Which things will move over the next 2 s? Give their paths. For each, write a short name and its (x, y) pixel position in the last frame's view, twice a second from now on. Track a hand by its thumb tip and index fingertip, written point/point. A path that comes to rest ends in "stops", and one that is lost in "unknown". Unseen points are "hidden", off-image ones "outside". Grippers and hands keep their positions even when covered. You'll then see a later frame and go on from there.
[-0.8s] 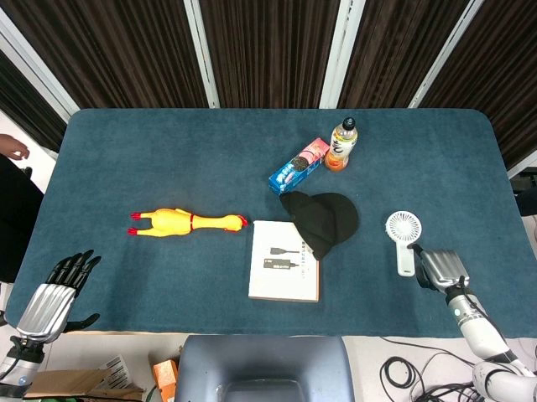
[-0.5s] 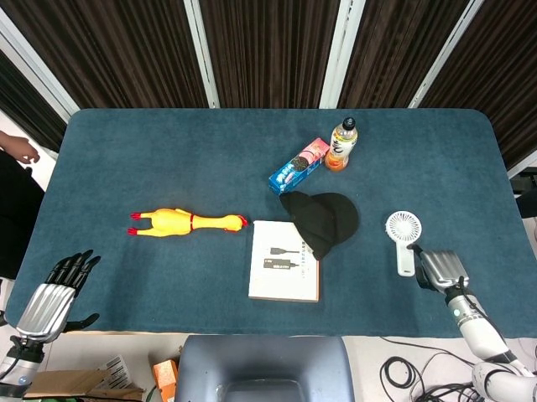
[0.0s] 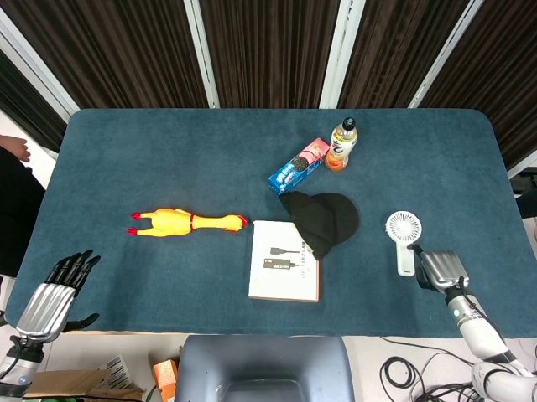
human hand: (24, 160)/(29, 161) (24, 162)/(30, 164) (31, 168)/(37, 169) stops

